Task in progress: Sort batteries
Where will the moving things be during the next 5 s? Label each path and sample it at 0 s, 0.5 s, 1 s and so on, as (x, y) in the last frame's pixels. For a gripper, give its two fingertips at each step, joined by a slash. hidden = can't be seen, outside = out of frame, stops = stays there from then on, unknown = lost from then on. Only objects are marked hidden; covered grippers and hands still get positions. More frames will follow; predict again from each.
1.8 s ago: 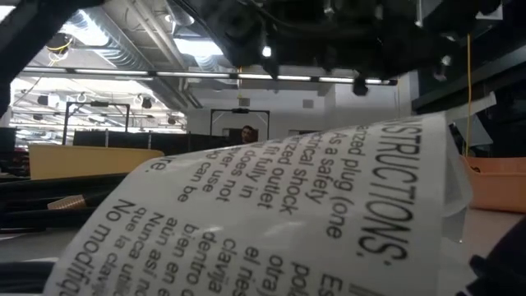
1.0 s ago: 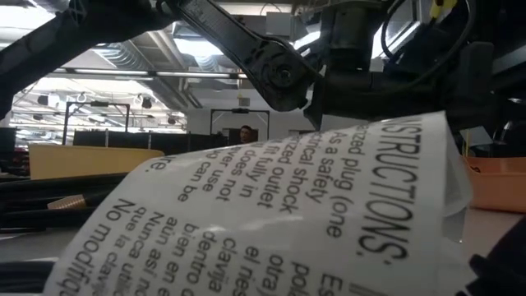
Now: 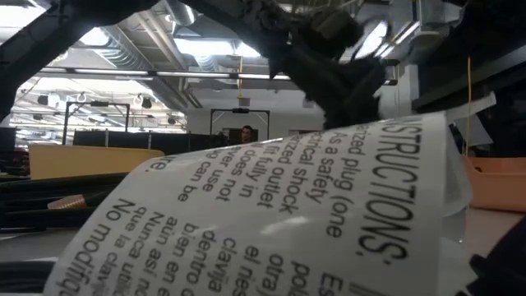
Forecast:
robot's left gripper: (384, 150)/(390, 148) (354, 177)/(357, 177) (353, 182)/(355, 183) (346, 189)/(348, 191) (347, 205)/(349, 208) (351, 207)/(351, 208) (357, 190)/(357, 190) (338, 199)/(338, 199) (339, 198)/(339, 198) (347, 189)/(349, 191) (357, 184)/(360, 187)

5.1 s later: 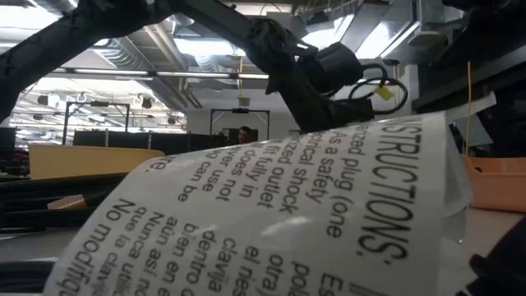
small battery: hidden hidden hidden hidden hidden hidden (251, 105) (233, 97) (210, 87) (187, 90) (194, 113)
robot's left gripper: (357, 186)/(359, 188) (342, 201)/(343, 204) (340, 205)/(341, 205) (345, 191)/(346, 192) (331, 193)/(332, 193) (322, 149)/(323, 149) (243, 108)/(243, 106) (242, 95)/(243, 93) (219, 75)/(220, 73) (166, 89)/(166, 87) (228, 117)/(227, 115)
robot's right gripper: (444, 60)/(437, 66) (446, 62)/(439, 68) (446, 62)/(439, 68) (446, 62)/(439, 68) (446, 62)/(439, 68) (446, 62)/(439, 68) (442, 68)/(436, 73) (438, 86)/(431, 89) (444, 89)/(436, 92) stops

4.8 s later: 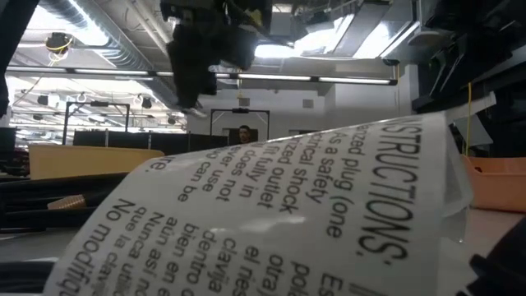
robot's left gripper: (187, 113)/(187, 111) (356, 56)/(356, 53) (472, 39)/(475, 37) (514, 118)/(520, 117) (493, 92)/(514, 81) (321, 130)/(326, 125) (249, 186)/(253, 186) (268, 193)/(273, 194) (264, 204)/(266, 205) (264, 191)/(265, 191) (351, 94)/(351, 93)
robot's right gripper: (448, 89)/(439, 93) (438, 80)/(430, 85) (414, 50)/(408, 56) (414, 47)/(407, 53) (415, 48)/(408, 54) (420, 53)/(411, 57) (421, 54)/(411, 57) (421, 54)/(412, 58) (421, 54)/(412, 58) (428, 41)/(419, 46) (451, 48)/(441, 54)

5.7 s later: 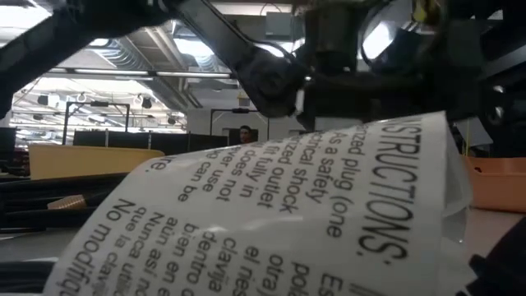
robot's left gripper: (506, 97)/(510, 95) (505, 131)/outside (384, 65)/(387, 51) (262, 31)/(260, 19) (200, 43)/(197, 34) (167, 71)/(162, 64) (152, 79)/(145, 73) (145, 71)/(137, 63) (140, 55)/(130, 46) (139, 43)/(128, 33) (138, 43)/(128, 32)
robot's right gripper: outside/(418, 9) (409, 15)/(403, 28) (384, 45)/(383, 59) (352, 107)/(358, 119) (320, 154)/(330, 164) (329, 187)/(343, 193) (339, 206)/(344, 207) (299, 168)/(302, 169) (206, 86)/(209, 88) (140, 88)/(143, 92) (133, 105)/(136, 108)

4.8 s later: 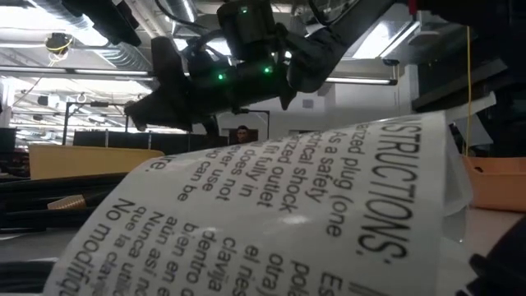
robot's left gripper: (138, 42)/(128, 32) (142, 38)/(133, 27) (146, 36)/(137, 25) (152, 35)/(145, 24) stops
robot's right gripper: (132, 101)/(135, 104) (132, 104)/(141, 111) (185, 112)/(190, 119) (268, 149)/(272, 157) (276, 179)/(287, 183) (291, 185)/(302, 187) (299, 202)/(305, 201) (298, 209)/(301, 208) (261, 175)/(261, 175) (279, 176)/(279, 176) (276, 182)/(280, 182)

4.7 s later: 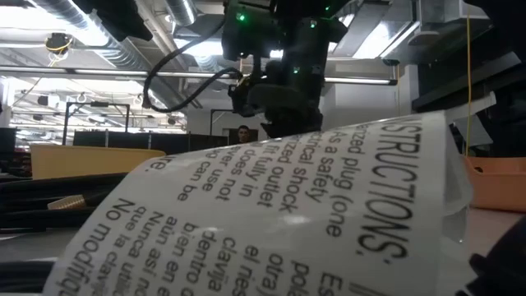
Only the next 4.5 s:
robot's right gripper: (278, 181)/(280, 181) (275, 181)/(279, 182) (285, 153)/(286, 153) (303, 177)/(292, 172) (304, 199)/(294, 192) (294, 202)/(292, 201) (292, 174)/(291, 173) (302, 164)/(301, 164) stops

